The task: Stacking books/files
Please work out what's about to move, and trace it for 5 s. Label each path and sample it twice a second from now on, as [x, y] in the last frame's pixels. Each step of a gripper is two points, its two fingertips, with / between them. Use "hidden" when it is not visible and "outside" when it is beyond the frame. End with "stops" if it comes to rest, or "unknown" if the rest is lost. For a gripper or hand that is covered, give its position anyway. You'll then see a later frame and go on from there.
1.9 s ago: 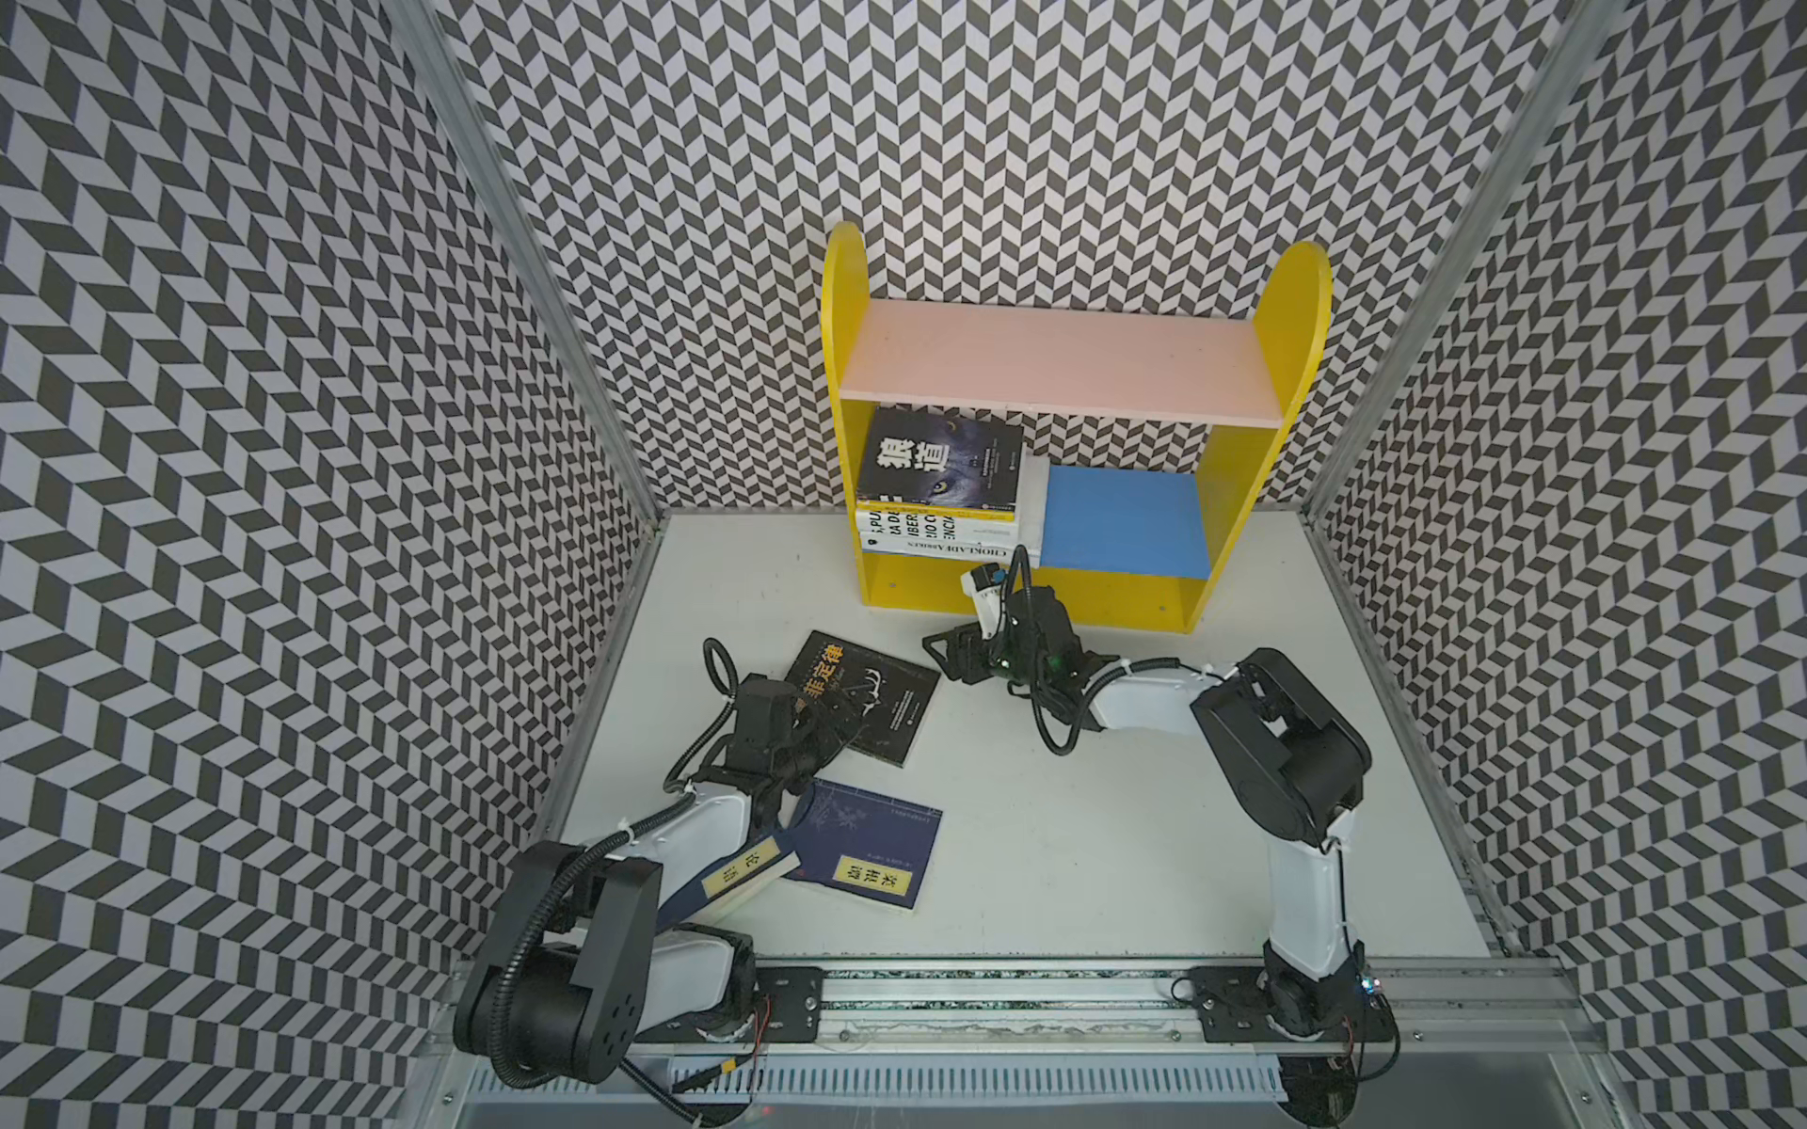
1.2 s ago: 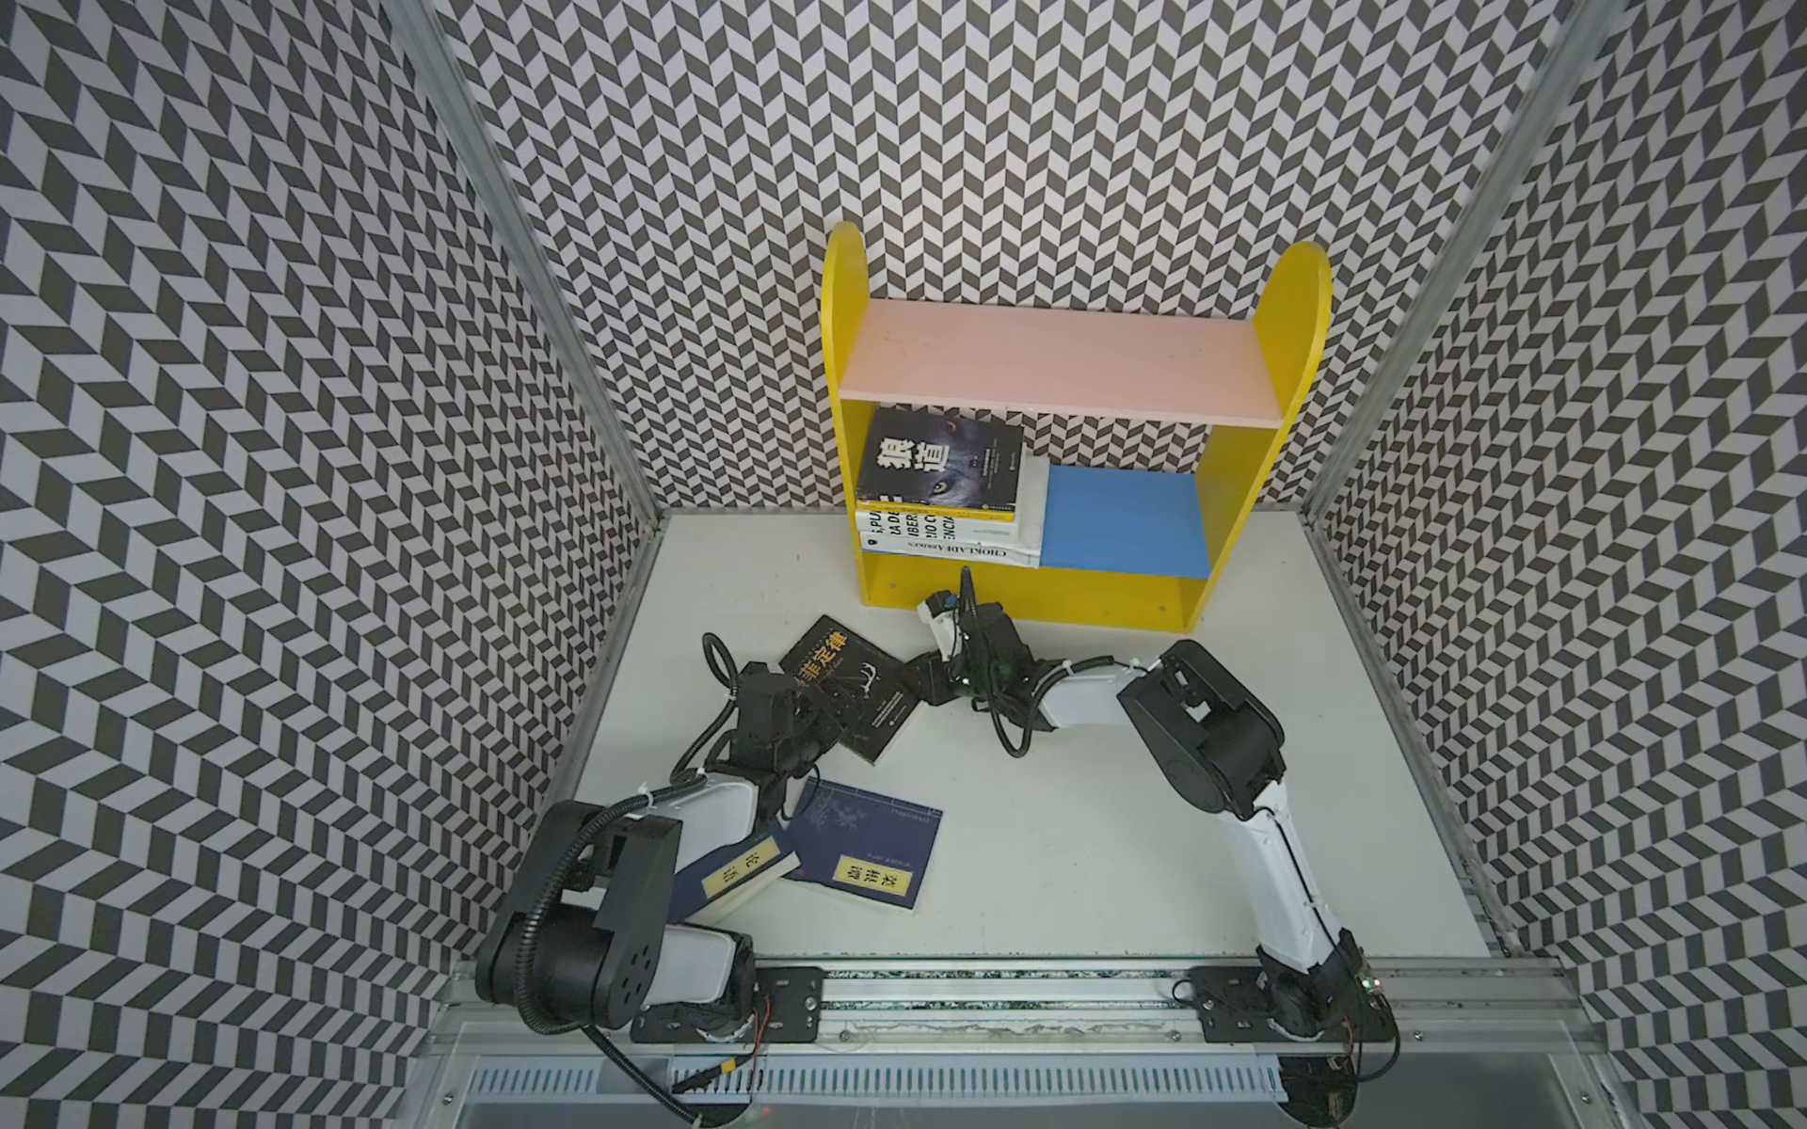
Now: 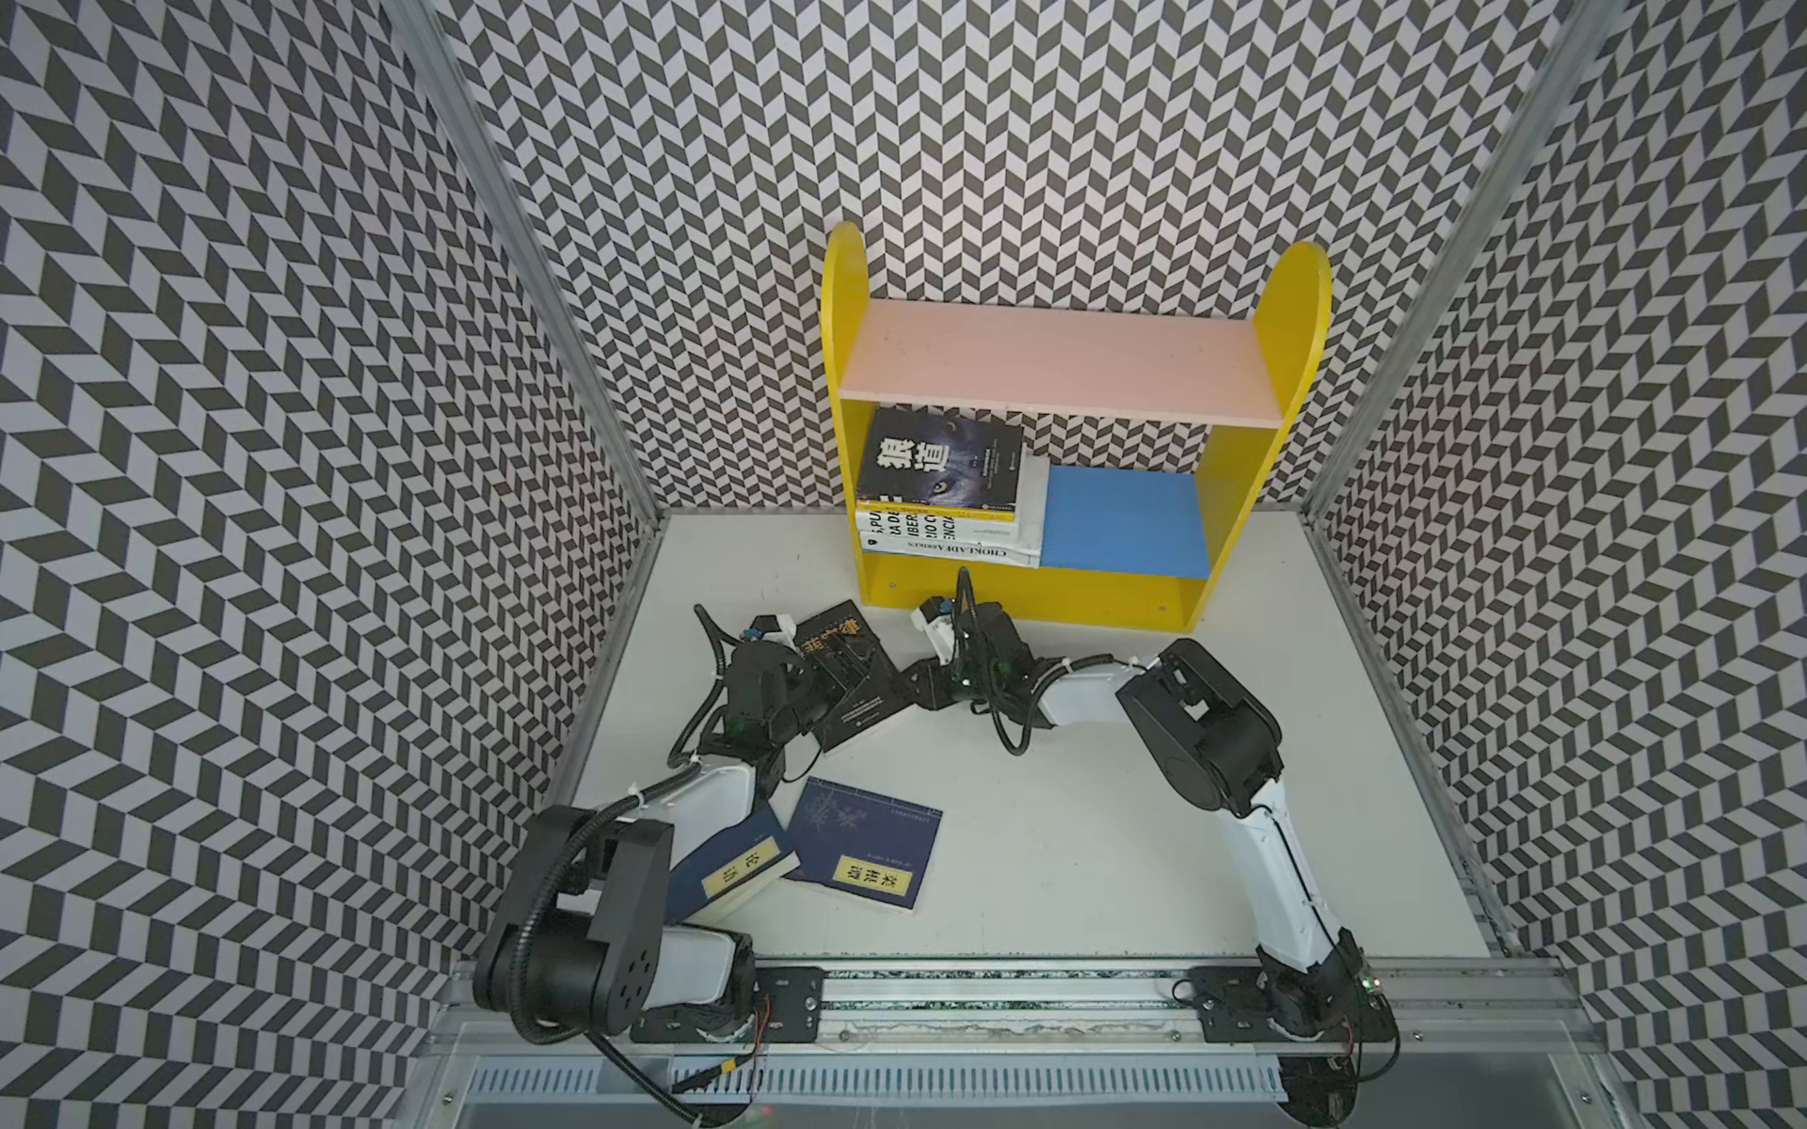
black book with orange title: [844, 672] [842, 664] [840, 655] [855, 632] [825, 658] [810, 672] [808, 672] [808, 671] [809, 668] [820, 663] [840, 659]
robot's left gripper: [847, 675]/[875, 639] [786, 712]/[827, 670] [804, 684]/[838, 647] [879, 664]/[884, 635] [865, 655]/[885, 624] [800, 678]/[838, 640] [749, 709]/[787, 663] [800, 694]/[837, 655] [737, 719]/[780, 672] [779, 707]/[823, 668] [797, 698]/[838, 660]
robot's right gripper: [891, 685]/[901, 682] [893, 684]/[901, 681] [891, 675]/[897, 673] [880, 690]/[885, 687] [879, 692]/[884, 690] [874, 691]/[887, 686] [868, 684]/[892, 682] [852, 704]/[872, 706] [856, 692]/[880, 694] [855, 694]/[876, 698] [876, 691]/[889, 700]

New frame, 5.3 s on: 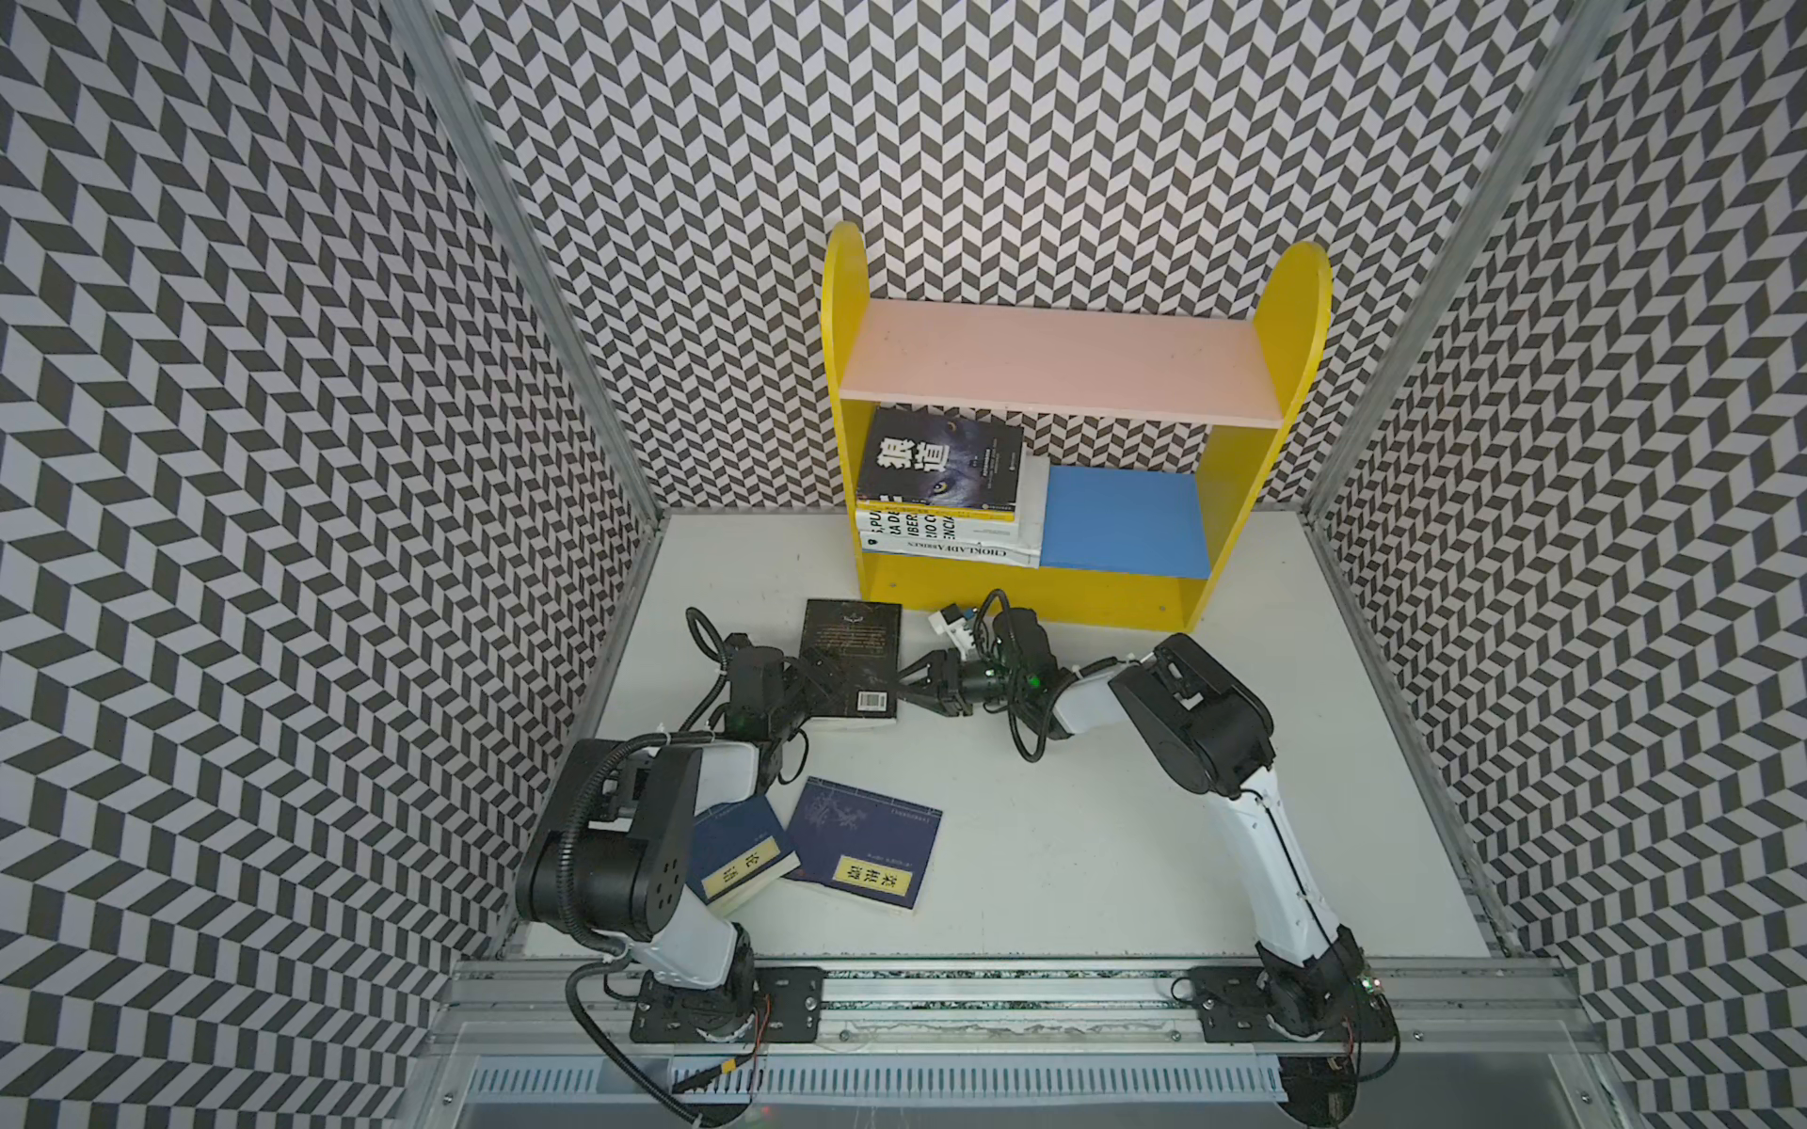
black book with orange title: [850, 658] [866, 644] [896, 634] [915, 633] [893, 640] [891, 647] [880, 661] [841, 646] [839, 610] [850, 586] [872, 582]
robot's left gripper: [805, 698]/[843, 659] [851, 702]/[885, 666] [848, 696]/[888, 664] [859, 618]/[899, 594] [862, 642]/[901, 612] [851, 656]/[876, 627] [851, 669]/[870, 643] [801, 648]/[820, 624] [808, 611]/[827, 601] [814, 569]/[828, 570] [844, 567]/[856, 573]
robot's right gripper: [885, 685]/[895, 697] [877, 685]/[882, 693] [905, 685]/[910, 687] [945, 678]/[953, 673] [945, 682]/[952, 674] [935, 697]/[940, 688] [919, 710]/[939, 674] [885, 668]/[943, 604] [950, 612]/[972, 597] [928, 662]/[922, 664] [927, 651]/[917, 659]

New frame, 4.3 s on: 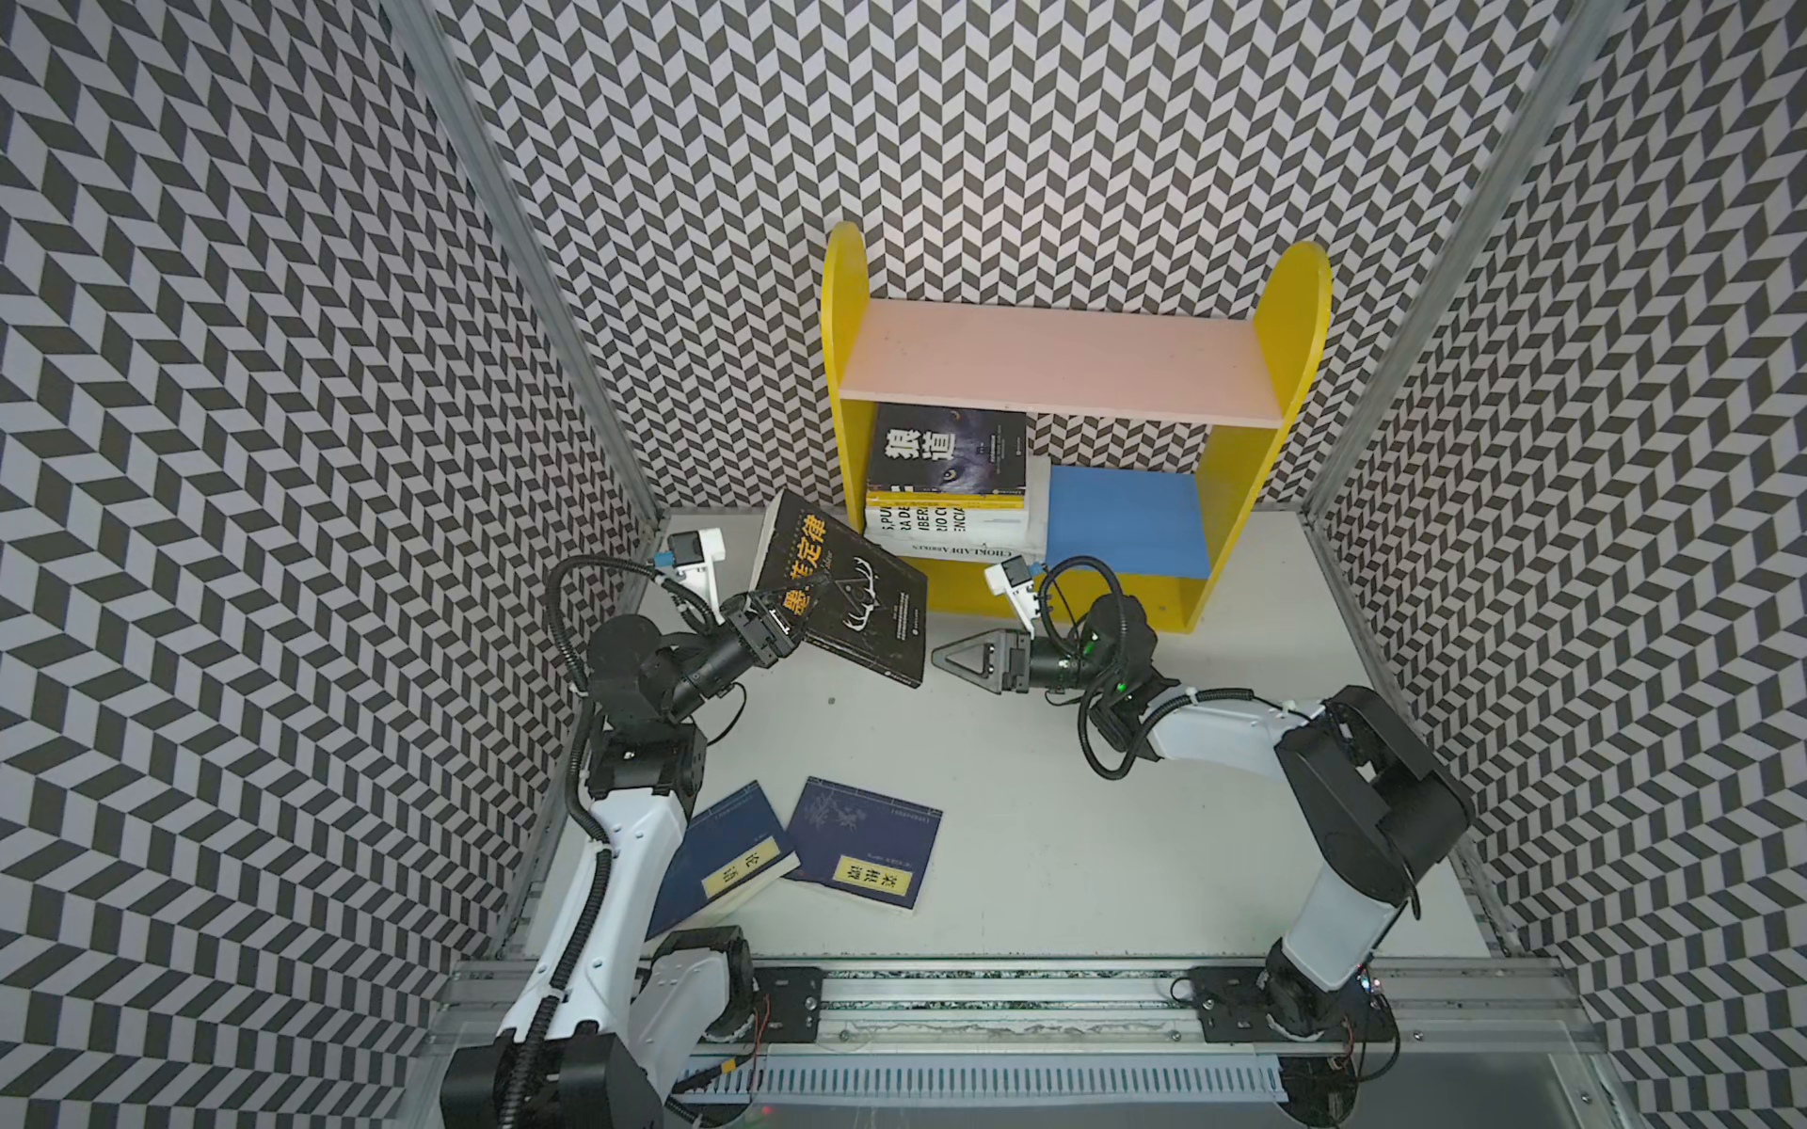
black book with orange title: [841, 587] [863, 583] [885, 580] [906, 576] [911, 563] [912, 558] [927, 550] [941, 533] [943, 516] [960, 477] [971, 460]
robot's left gripper: [810, 581]/[825, 578] [838, 568]/[850, 575] [844, 560]/[857, 565] [835, 576]/[858, 570] [856, 596]/[872, 581] [885, 580]/[887, 577] [904, 573]/[906, 570] [917, 561]/[918, 559] [920, 547]/[922, 541] [898, 523]/[925, 507] [849, 528]/[879, 511]
robot's right gripper: [933, 657]/[933, 657] [928, 654]/[916, 661] [928, 644]/[925, 647] [963, 622]/[960, 625] [968, 614]/[966, 615] [963, 601]/[963, 602] [982, 612]/[977, 617] [996, 605]/[989, 610] [994, 585]/[993, 587] [1011, 524]/[1010, 527] [1019, 514]/[1020, 516]

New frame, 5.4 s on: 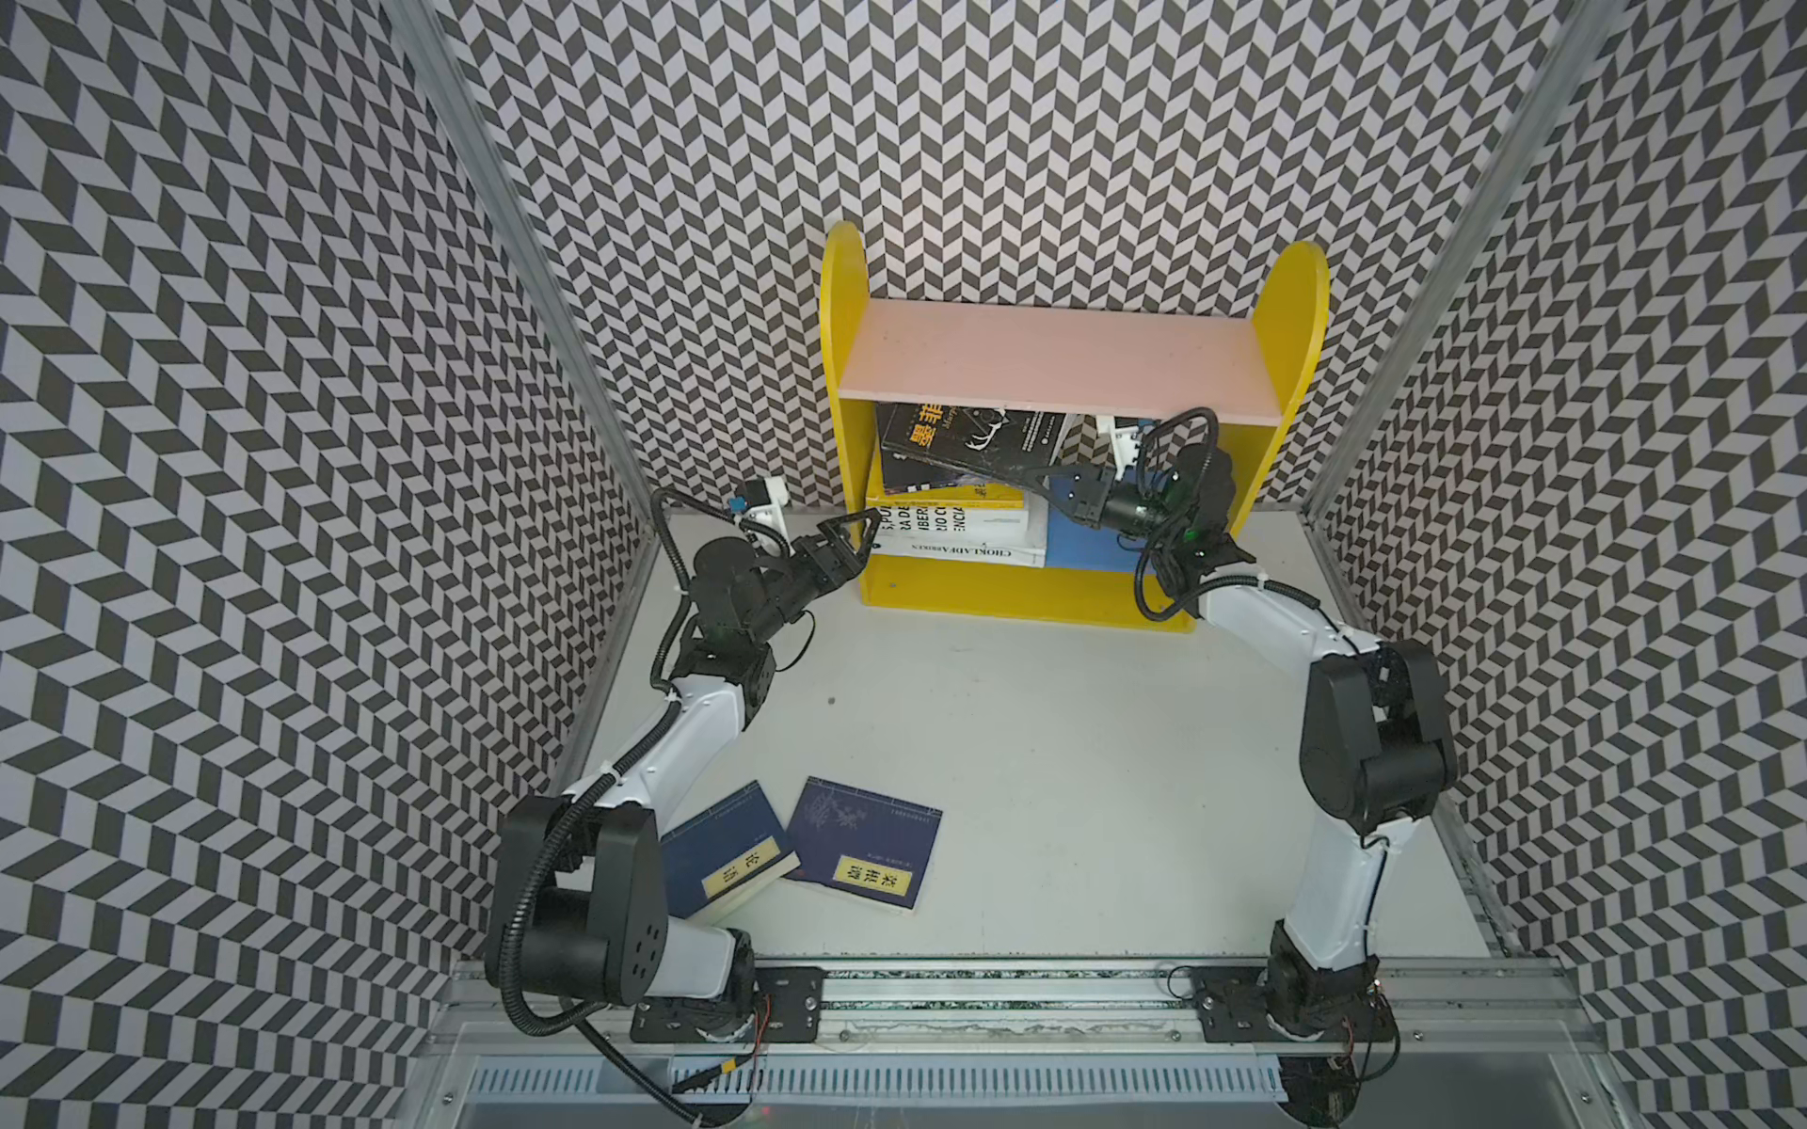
robot's right gripper: [1029, 472]/[1031, 474] [1018, 469]/[1021, 472] [1026, 464]/[1029, 467] [1020, 472]/[1021, 475] [1026, 457]/[1030, 465] [1045, 444]/[1054, 456] [1052, 439]/[1057, 445] [1043, 446]/[1057, 455] [1038, 448]/[1045, 451] [1023, 438]/[1037, 445] [1024, 473]/[1050, 472]

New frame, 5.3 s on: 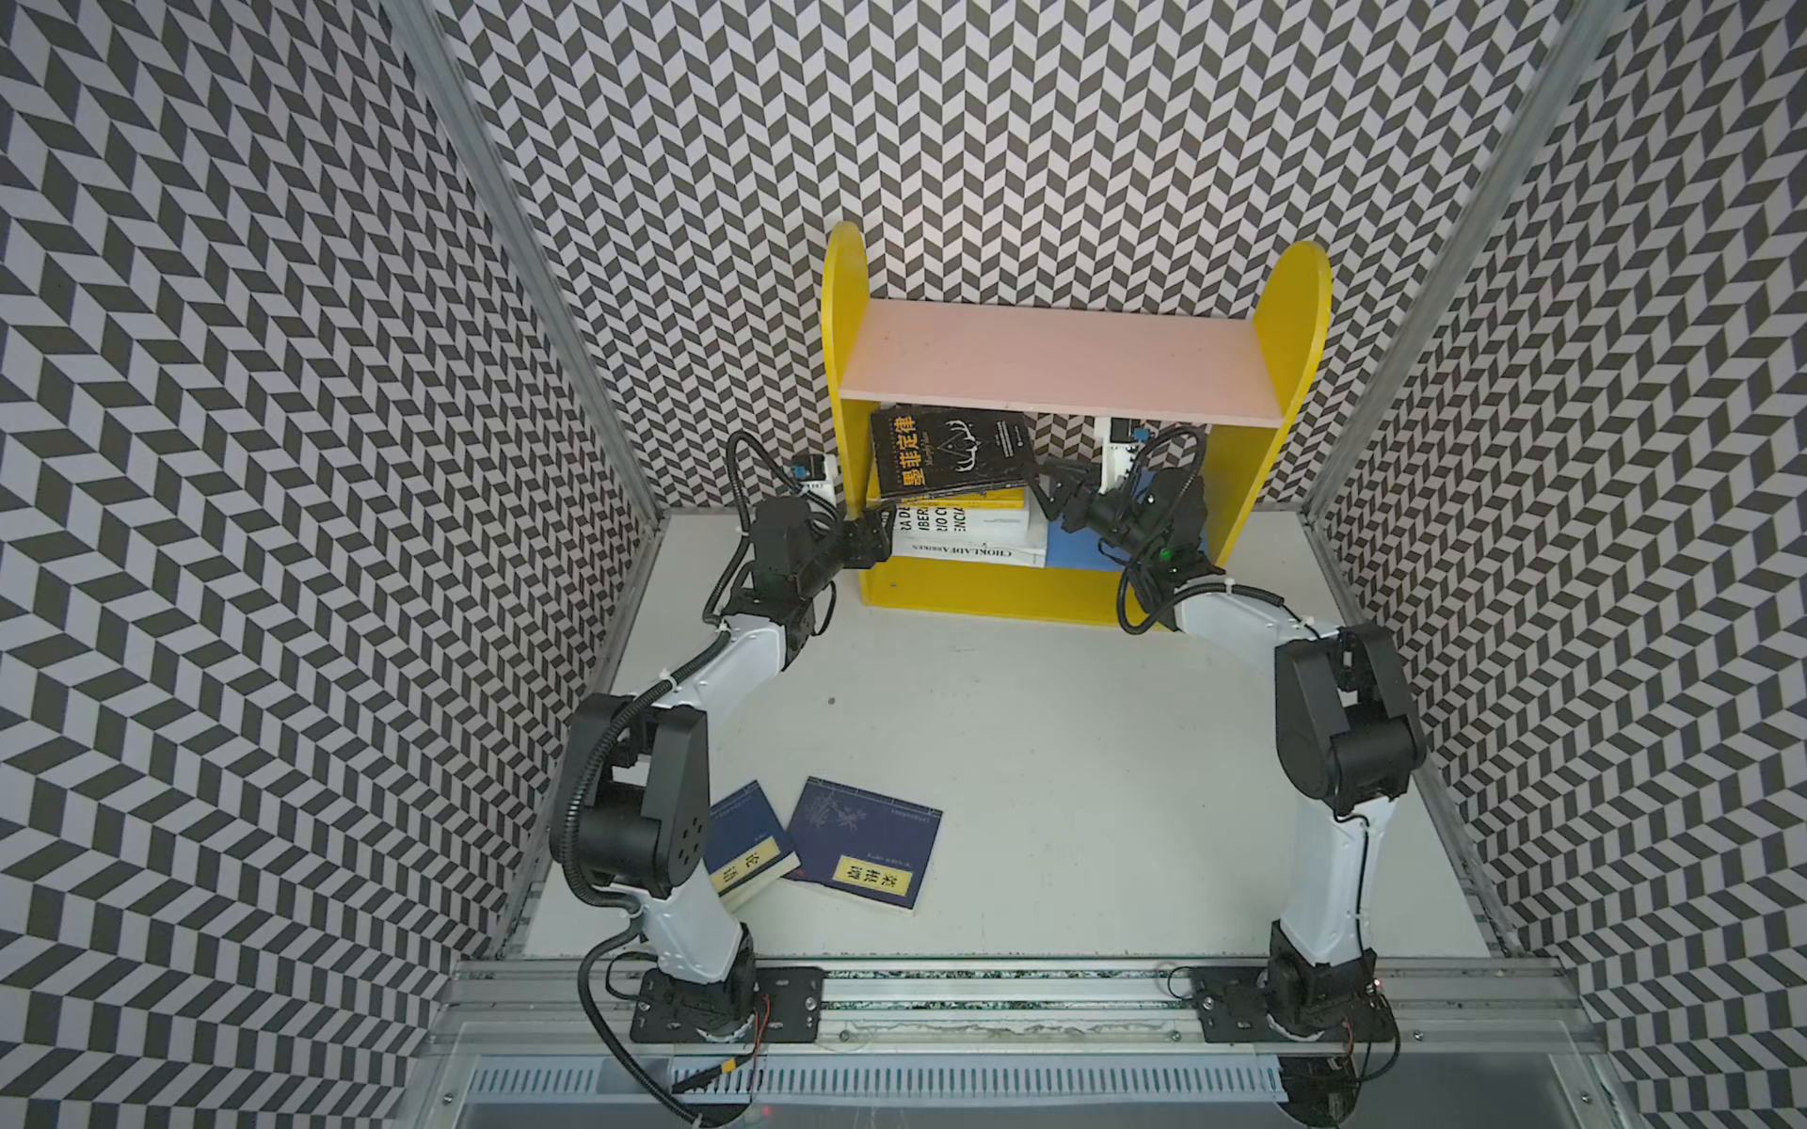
robot's left gripper: [851, 508]/[897, 507] [853, 508]/[898, 506] [853, 507]/[898, 504] [854, 503]/[898, 499] [854, 503]/[898, 499] [854, 502]/[898, 498] [854, 499]/[897, 495] [854, 494]/[894, 489] [855, 482]/[880, 477] stops

